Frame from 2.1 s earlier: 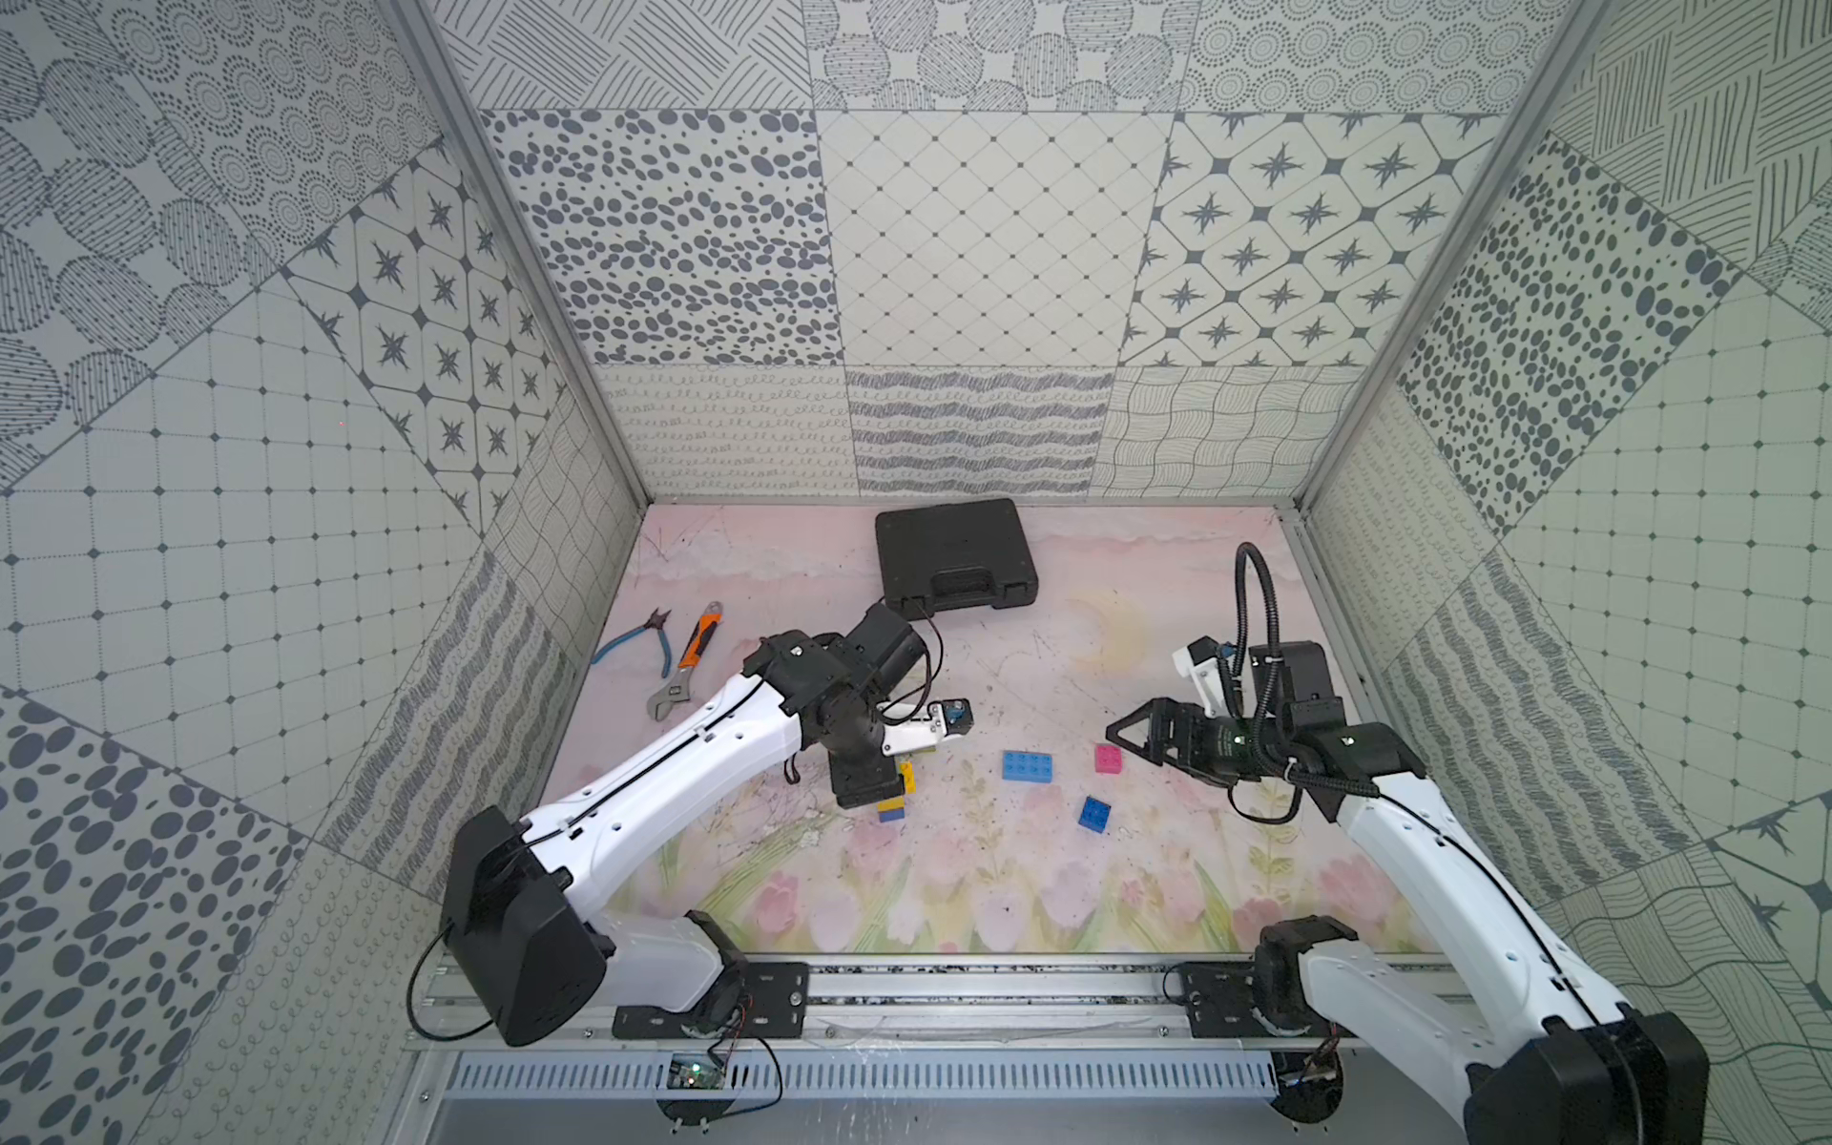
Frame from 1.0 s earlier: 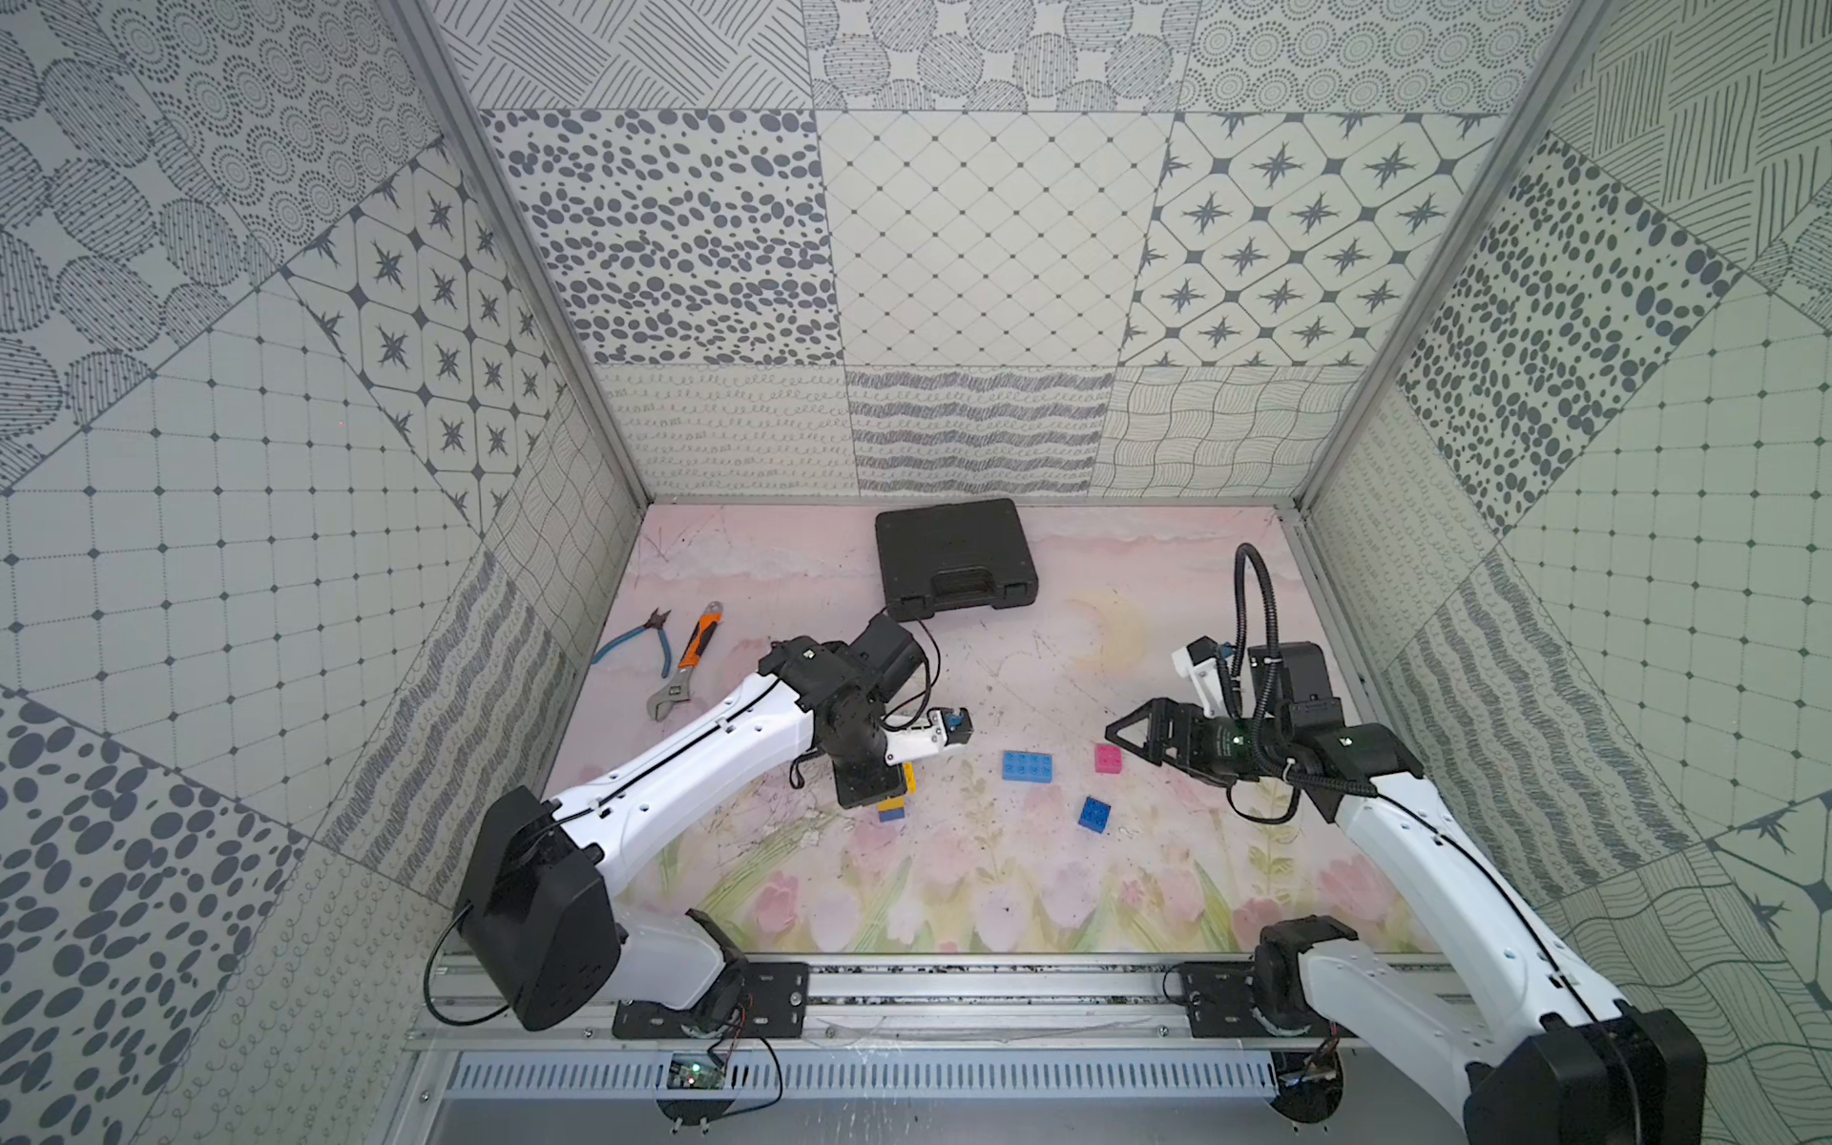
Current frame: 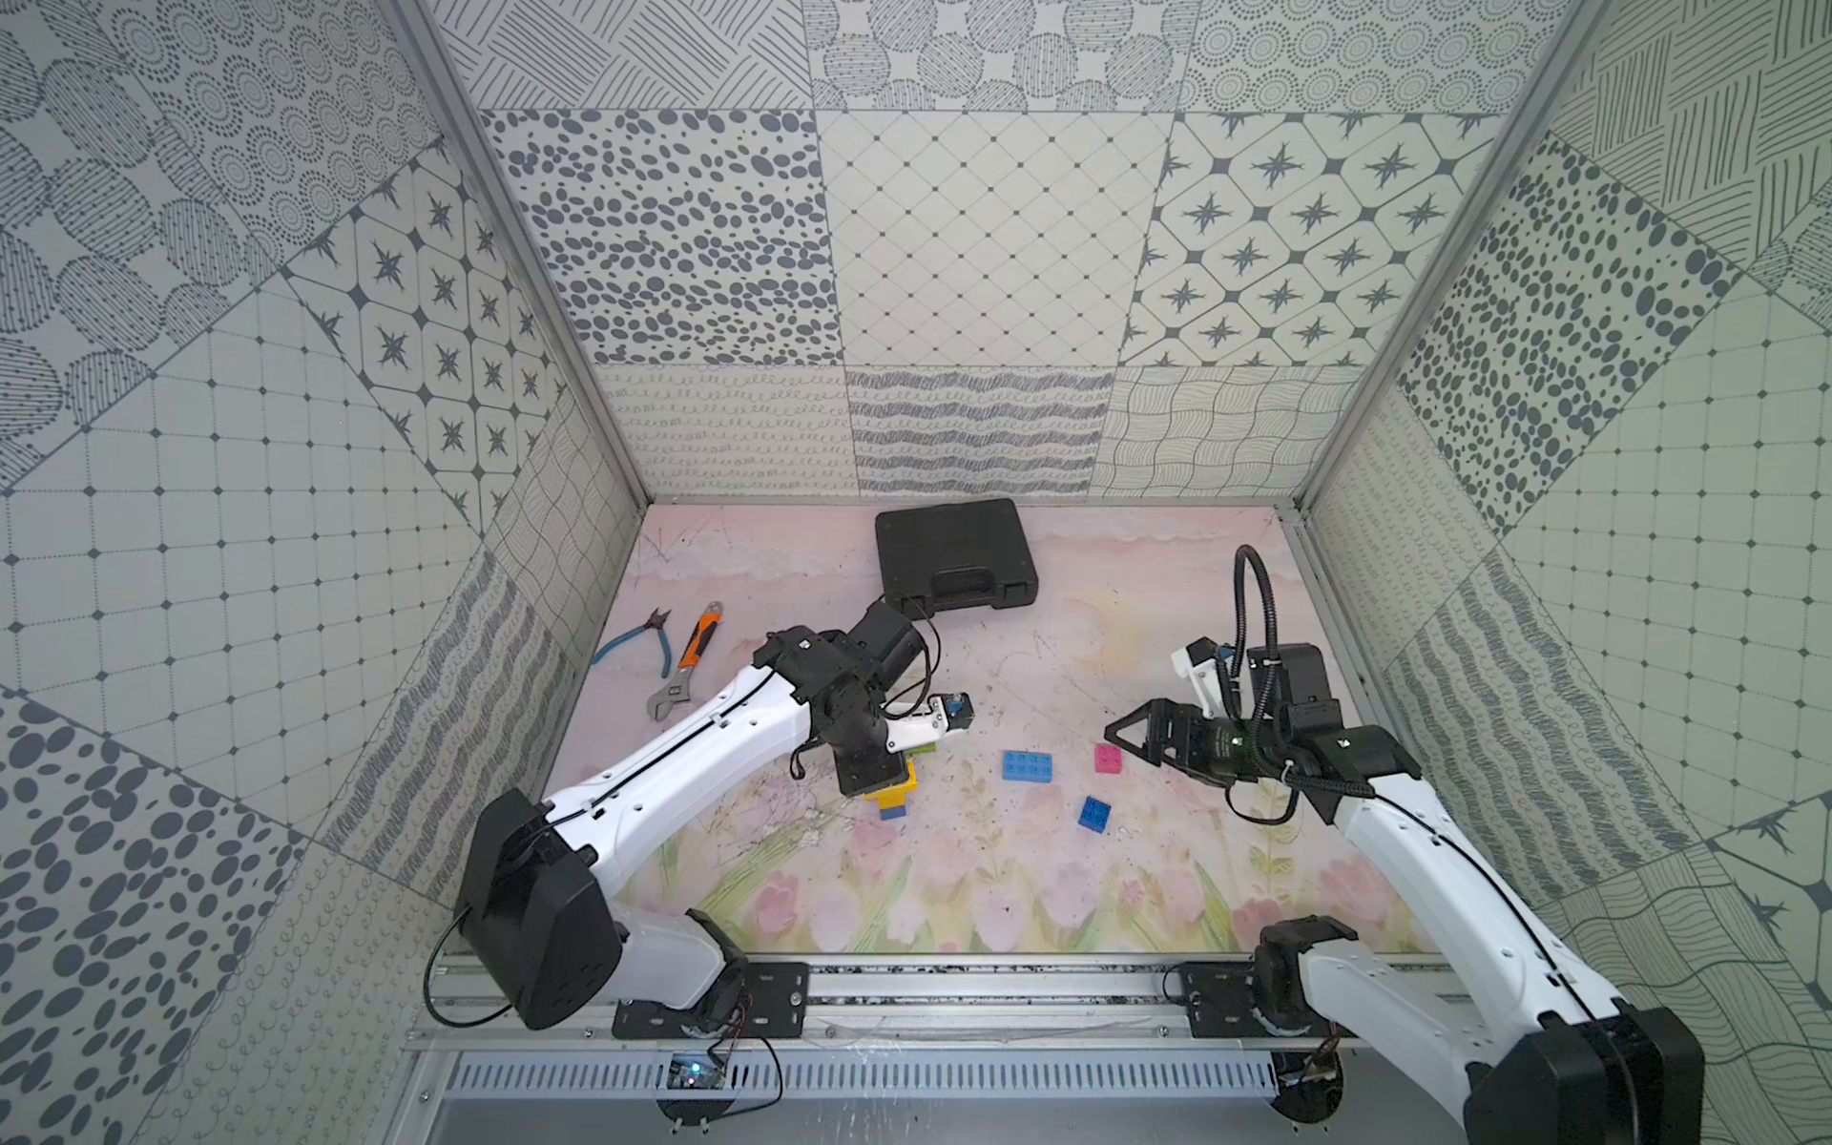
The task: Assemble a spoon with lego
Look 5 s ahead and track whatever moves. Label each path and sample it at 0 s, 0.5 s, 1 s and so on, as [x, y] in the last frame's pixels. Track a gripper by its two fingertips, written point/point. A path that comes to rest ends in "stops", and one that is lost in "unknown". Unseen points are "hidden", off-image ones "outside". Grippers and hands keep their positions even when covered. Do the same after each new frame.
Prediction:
robot's left gripper: [889, 771]/[890, 773] [884, 775]/[884, 777] [886, 776]/[887, 778] [891, 765]/[891, 767] [889, 769]/[889, 771] [901, 771]/[902, 773] [903, 773]/[904, 775] [883, 778]/[883, 779] [874, 755]/[886, 781] [907, 674]/[924, 728] [933, 674]/[942, 717]

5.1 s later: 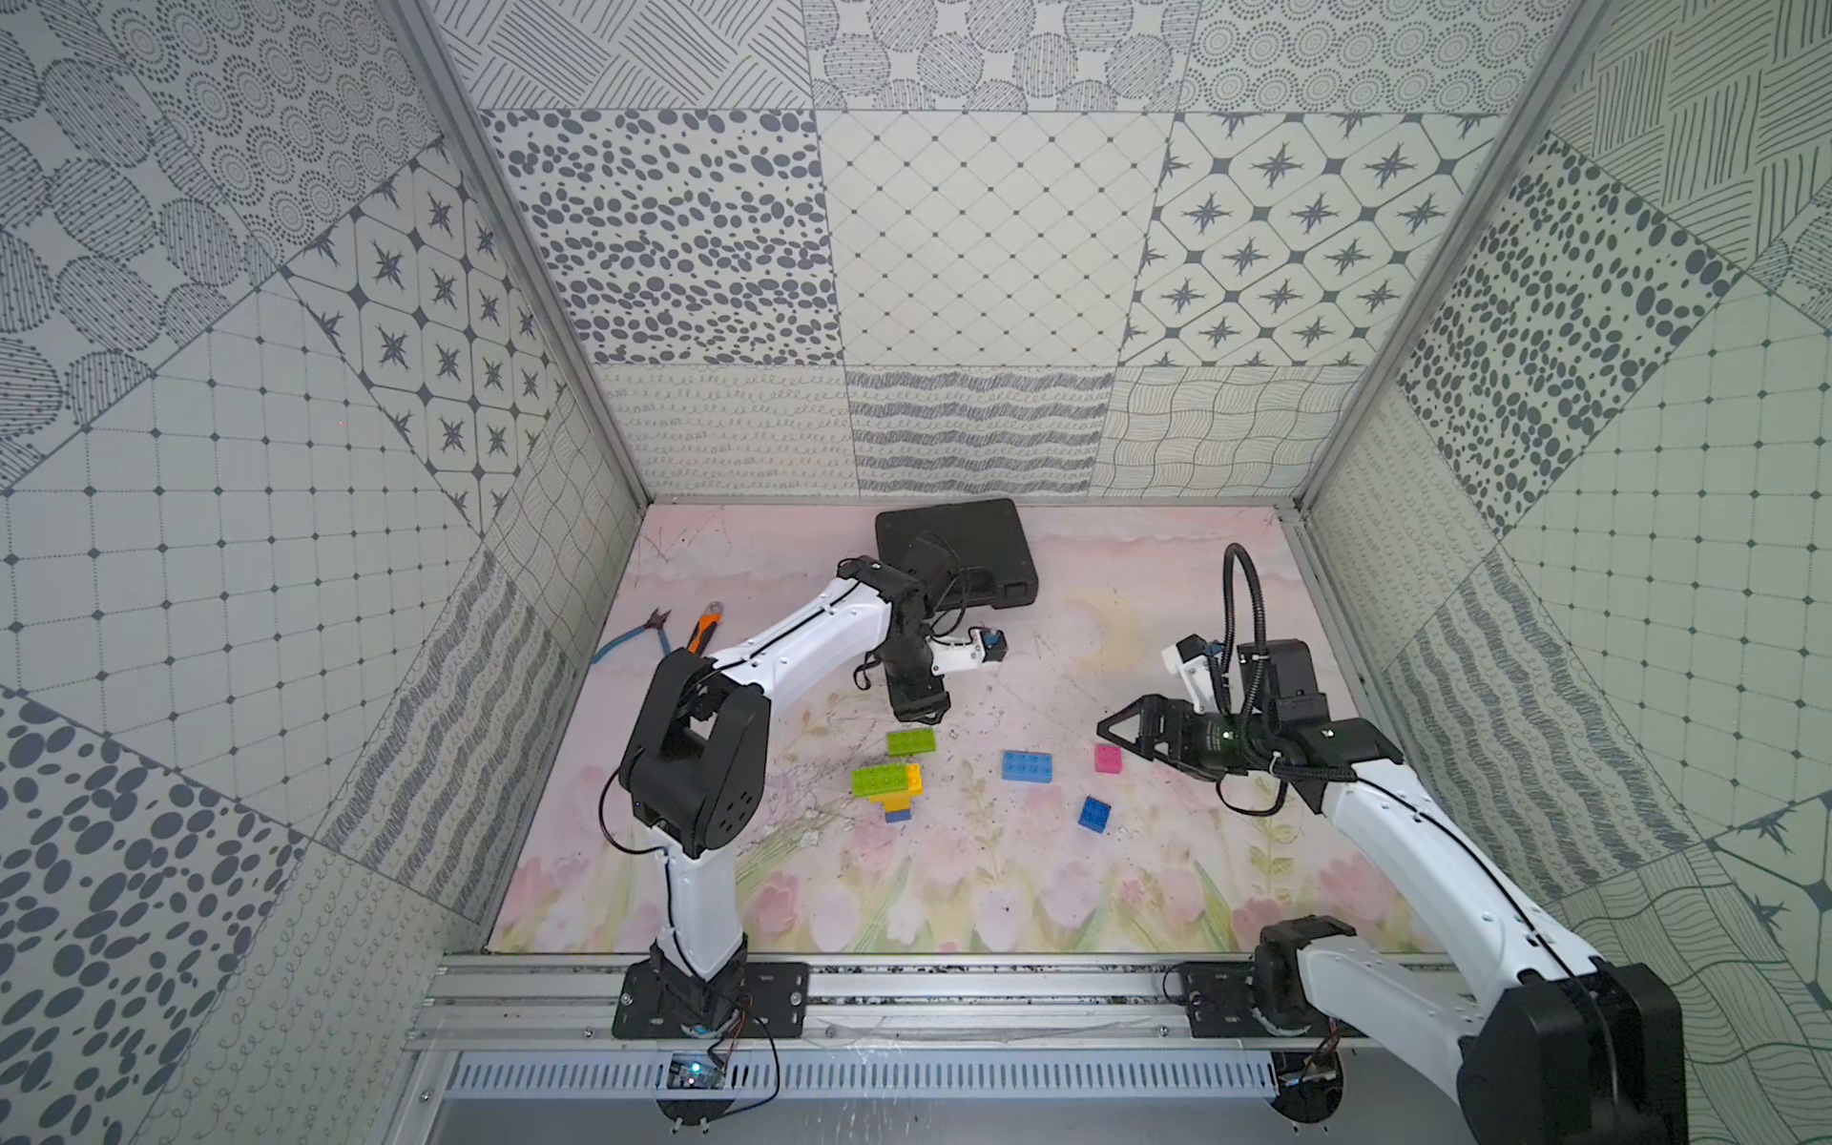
lime green lego brick: [910, 741] [910, 741] [910, 741] hidden hidden hidden [889, 685] [880, 761] stops
robot's left gripper: [930, 682]/[938, 723] [918, 707]/[926, 747] [913, 713]/[922, 751] [910, 721]/[918, 755] [908, 727]/[913, 747] [912, 656]/[919, 678] [879, 675]/[886, 701] [873, 749]/[876, 776] [878, 767]/[881, 792] stops
robot's right gripper: [1099, 729]/[1141, 747] [1098, 729]/[1140, 746] [1098, 728]/[1140, 746] [1098, 728]/[1140, 746] [1098, 728]/[1141, 746] [1096, 725]/[1139, 742] [1035, 749]/[1082, 756] [1007, 753]/[1056, 757] stops

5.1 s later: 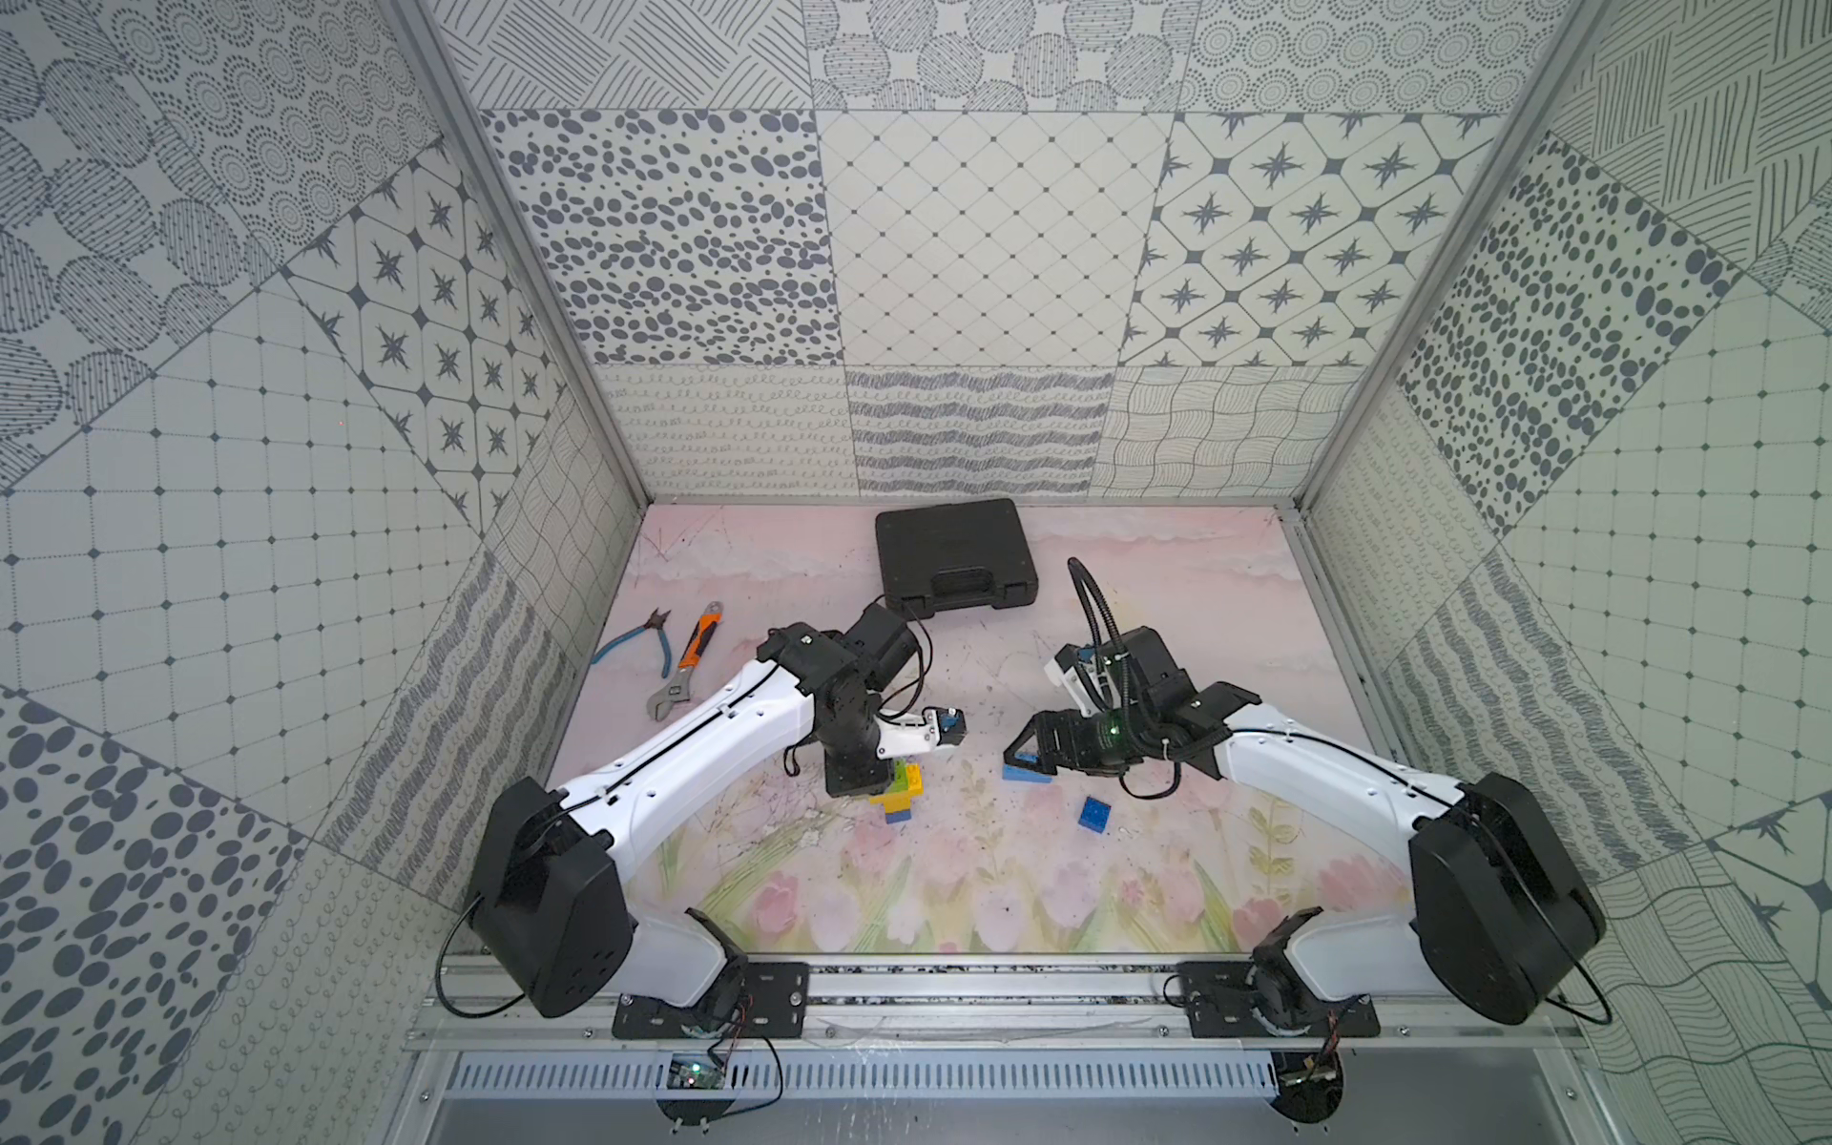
robot's left gripper: [876, 766]/[878, 791] [877, 766]/[879, 791] [878, 768]/[881, 793] [878, 766]/[881, 796] [871, 732]/[880, 801] [856, 672]/[902, 744] [766, 733]/[844, 745] [772, 762]/[846, 764] stops
robot's right gripper: [1005, 758]/[1053, 762] [1005, 758]/[1052, 761] [985, 740]/[1026, 752] [960, 746]/[998, 765] [965, 741]/[1006, 757] [1027, 748]/[1085, 752] [1035, 725]/[1099, 711] [1086, 770]/[1153, 780] [1088, 753]/[1133, 761] [1097, 754]/[1125, 758] [1095, 756]/[1118, 757]

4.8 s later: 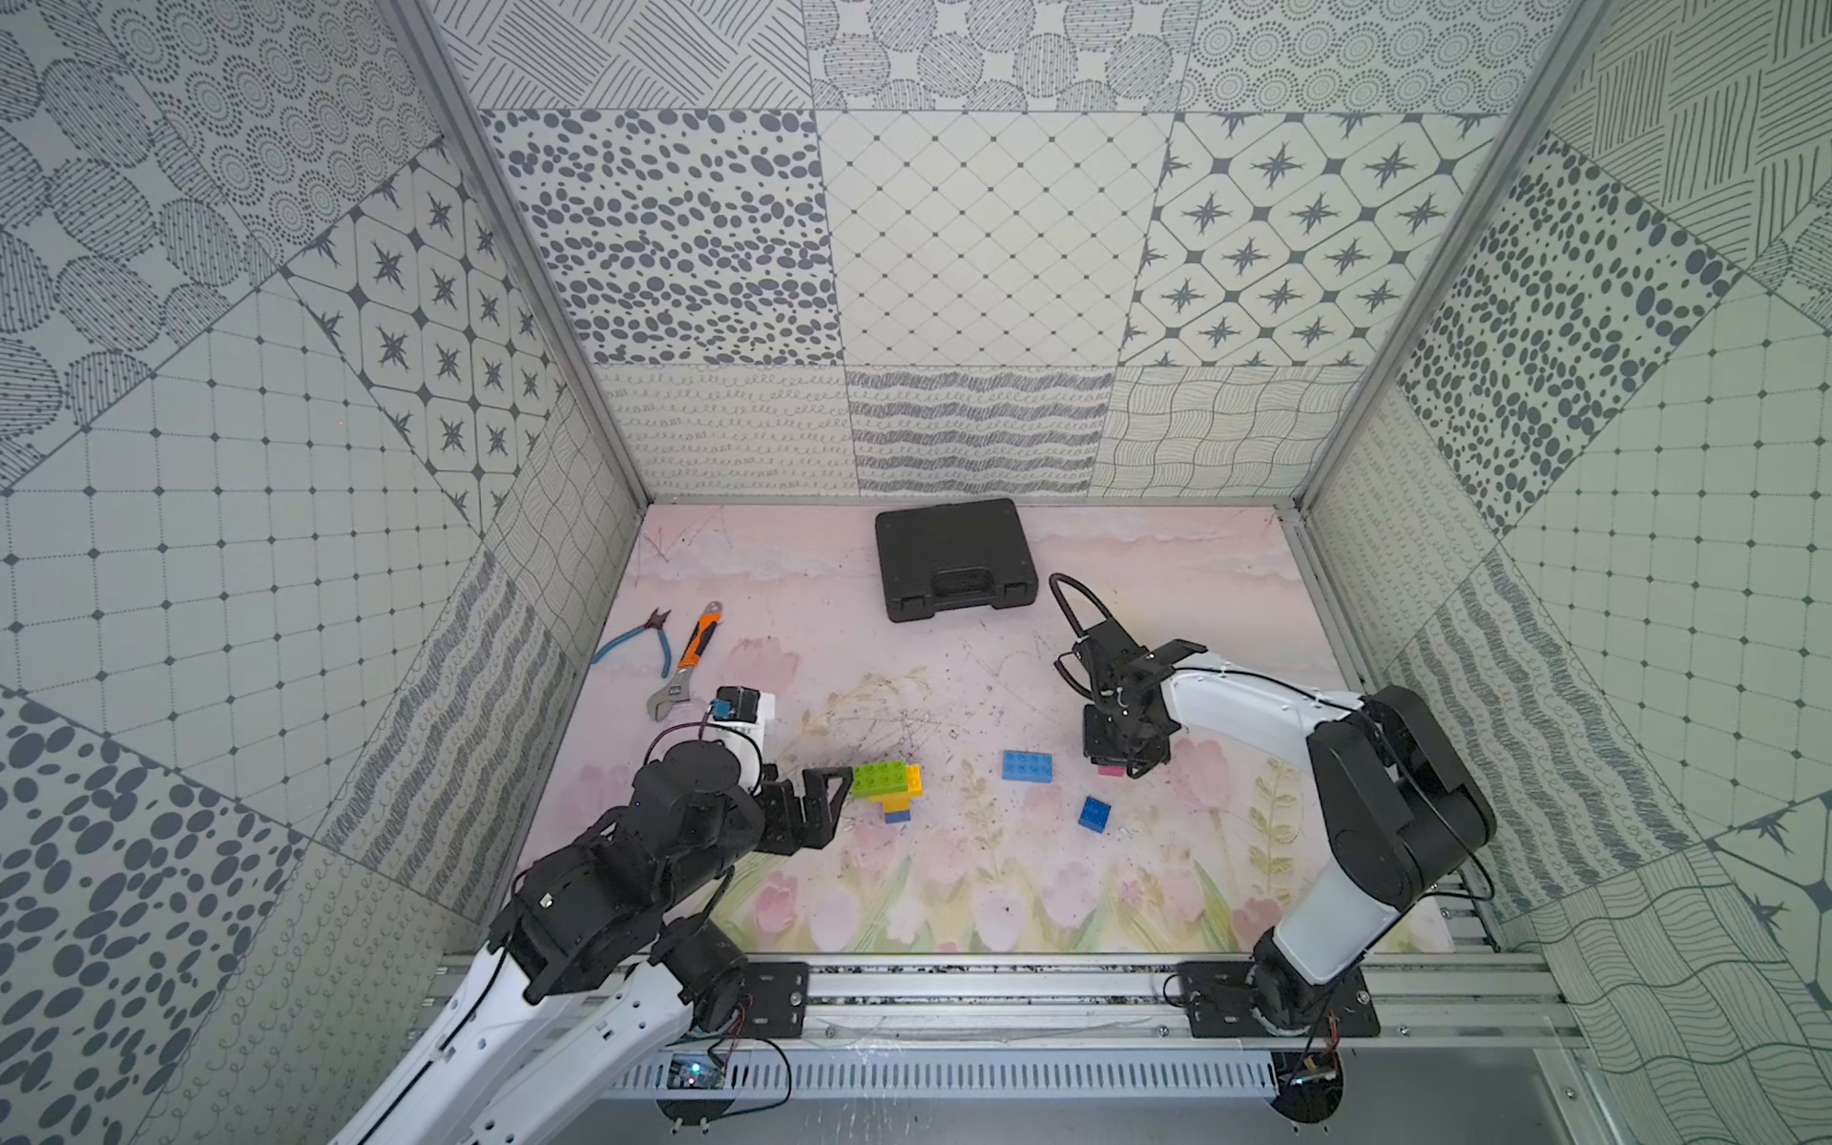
small pink lego brick: [1111, 761] hidden [965, 704] [937, 734] [924, 752] hidden hidden hidden hidden hidden hidden
robot's left gripper: [777, 769]/[849, 773] [781, 769]/[853, 772] [765, 757]/[831, 739] [759, 795]/[816, 766] [765, 822]/[809, 795] [758, 820]/[810, 791] [753, 816]/[792, 791] stops
robot's right gripper: [1098, 757]/[1123, 760] [1052, 680]/[1074, 673] [960, 702]/[972, 682] [933, 744]/[938, 720] [916, 764]/[918, 739] [919, 774]/[919, 748] [918, 782]/[917, 756] stops

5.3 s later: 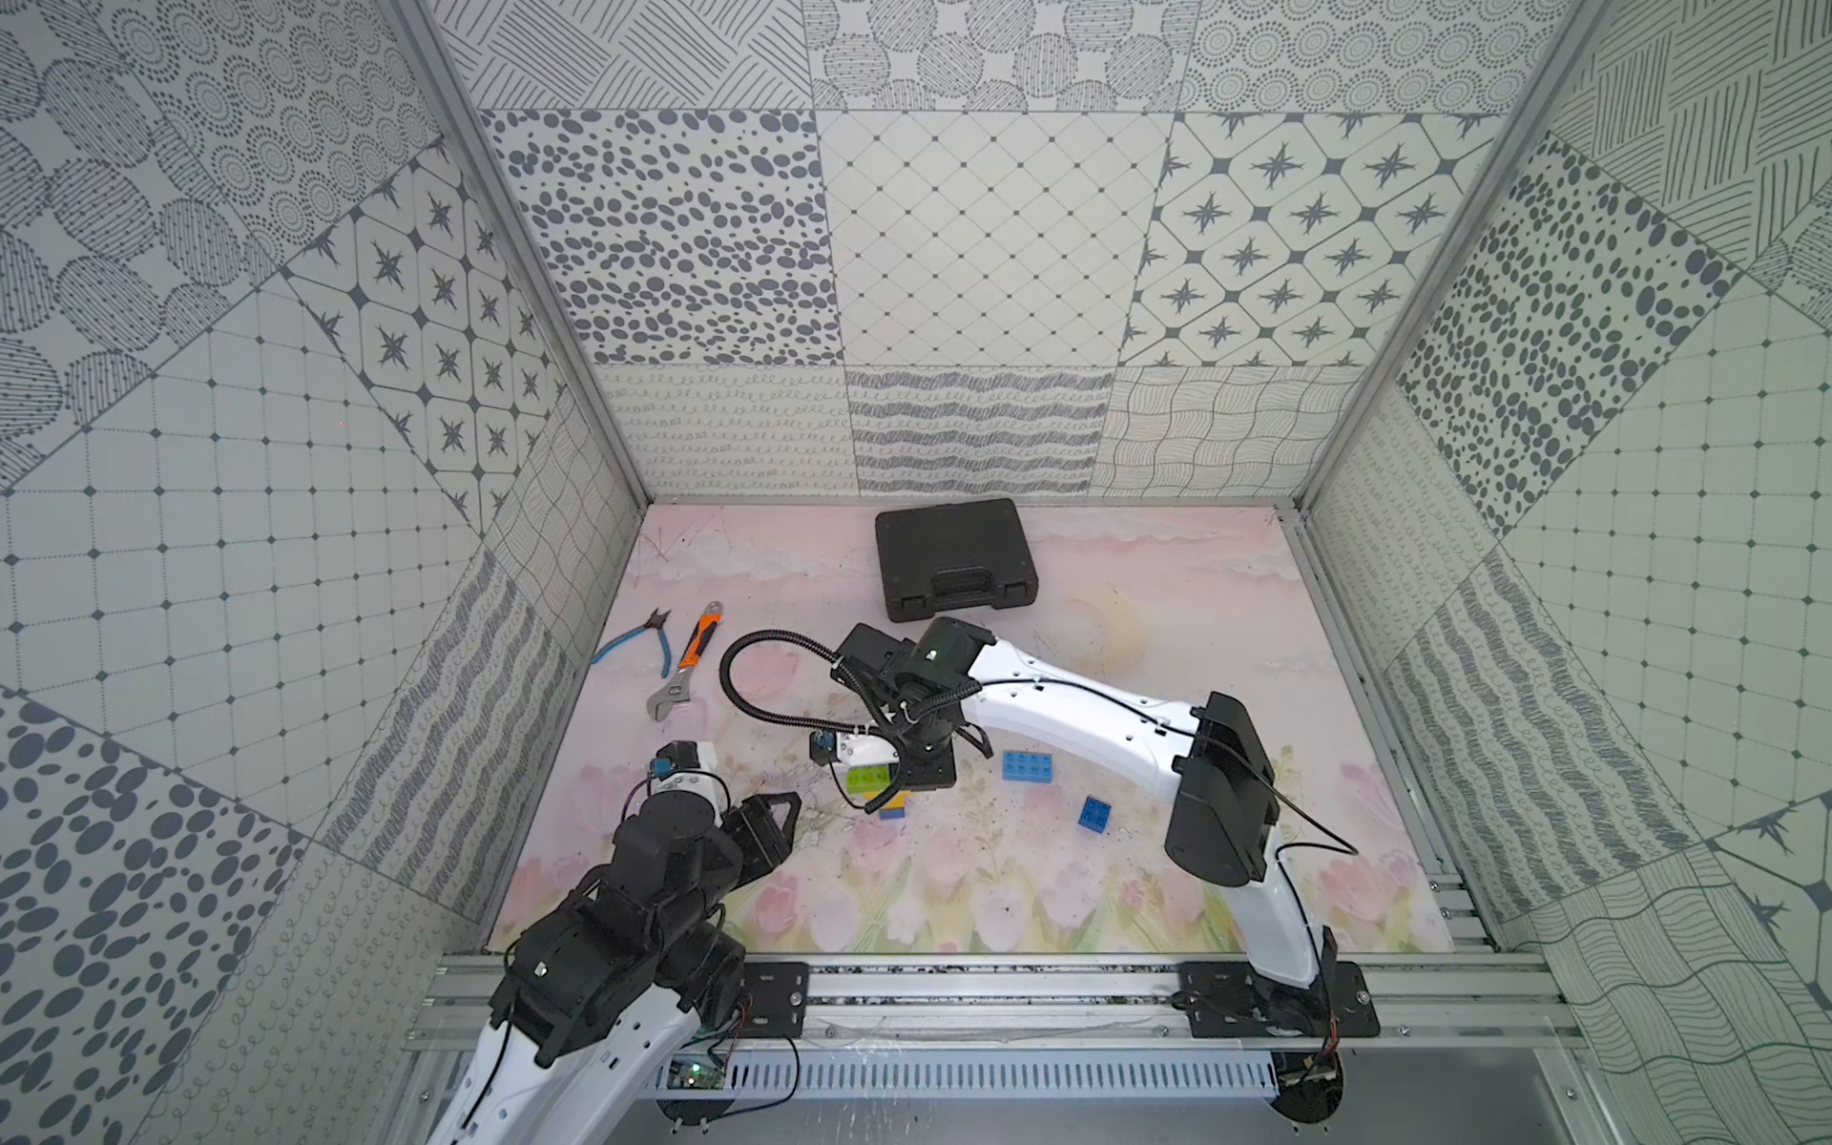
robot's left gripper: [763, 816]/[796, 798] [764, 817]/[798, 799] [759, 820]/[804, 796] [778, 742]/[848, 733] [1016, 677]/[1052, 740] [1043, 736]/[1051, 794] [1033, 745]/[1033, 789] [1030, 751]/[1029, 772] [963, 736]/[964, 762] [890, 752]/[891, 779] [872, 752]/[874, 779]
robot's right gripper: [912, 788]/[909, 762] [911, 789]/[909, 763] [896, 794]/[895, 736] [983, 665]/[1030, 614] [1148, 658]/[1203, 685] [1145, 655]/[1193, 683] [1145, 654]/[1193, 680] [1145, 650]/[1191, 675] [1134, 653]/[1181, 677] stops

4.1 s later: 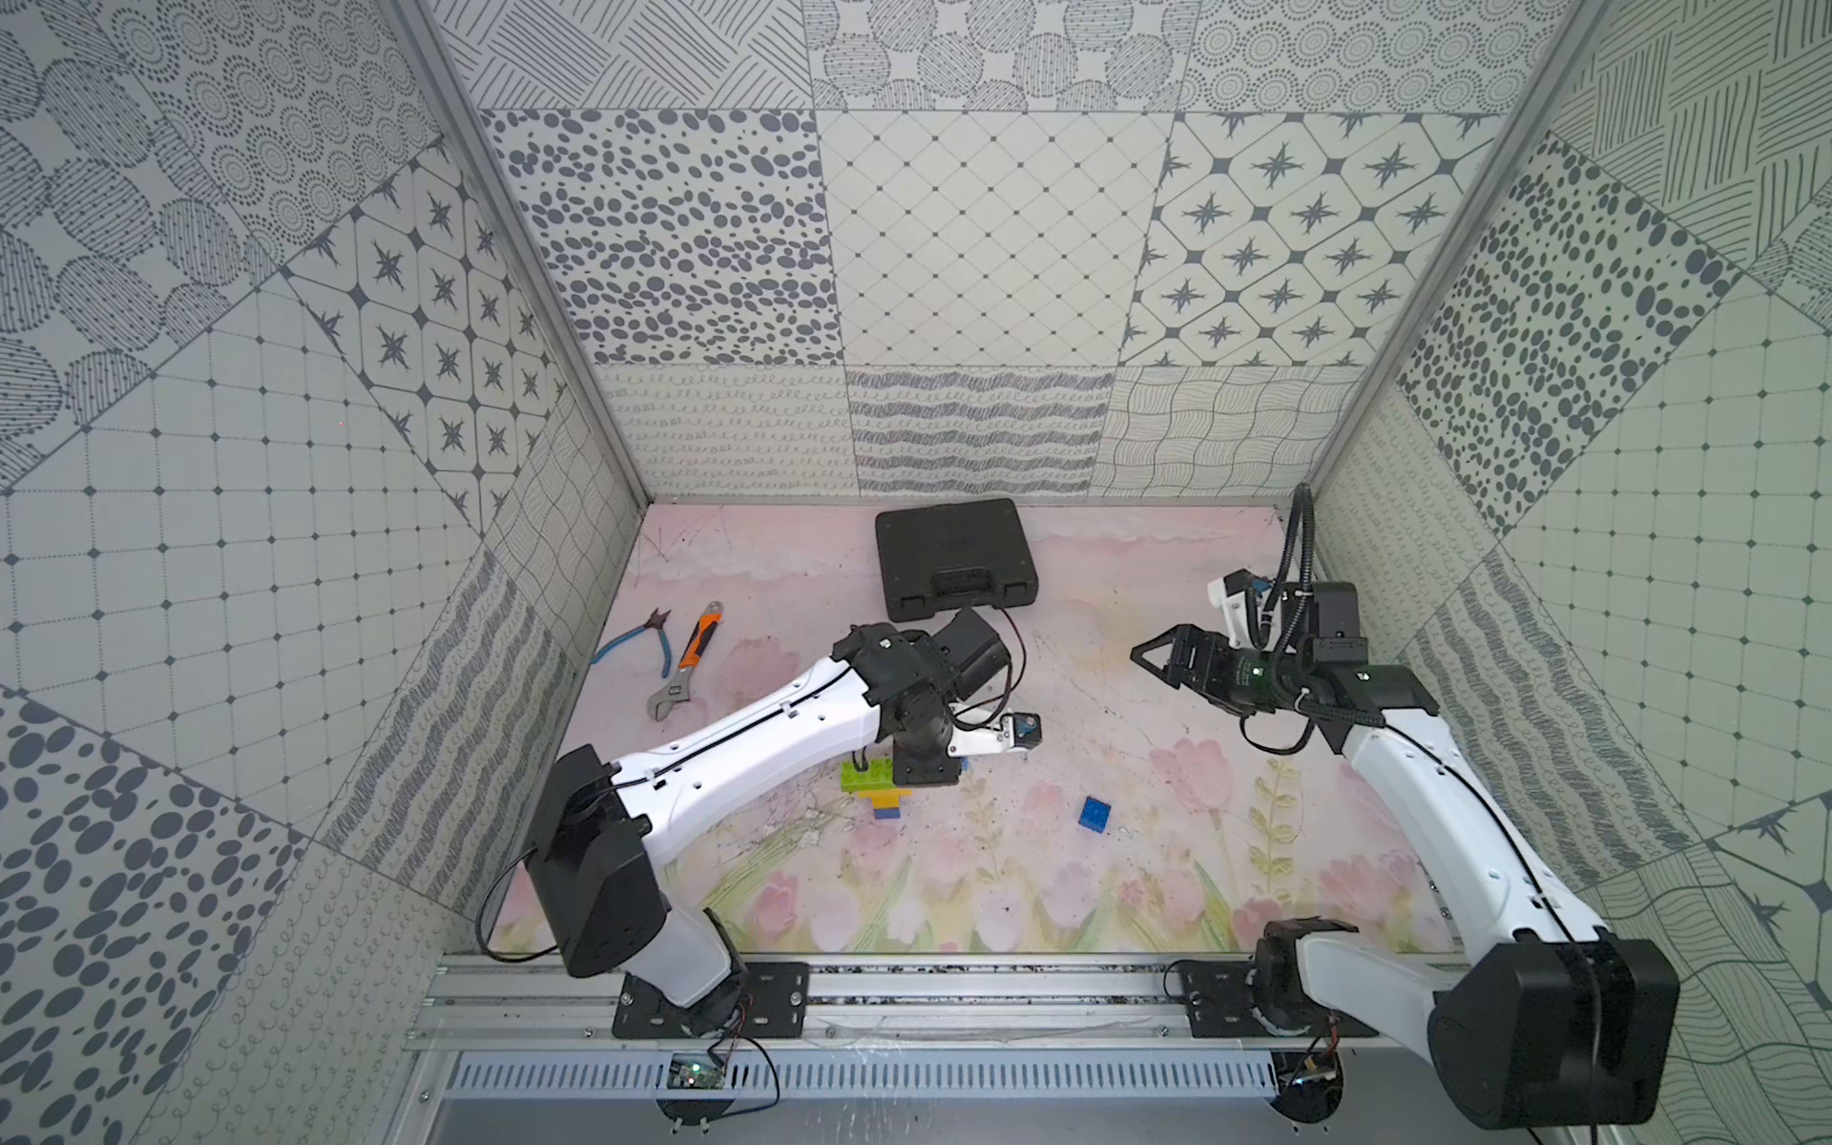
robot's left gripper: [941, 745]/[941, 771] [878, 757]/[879, 784] stops

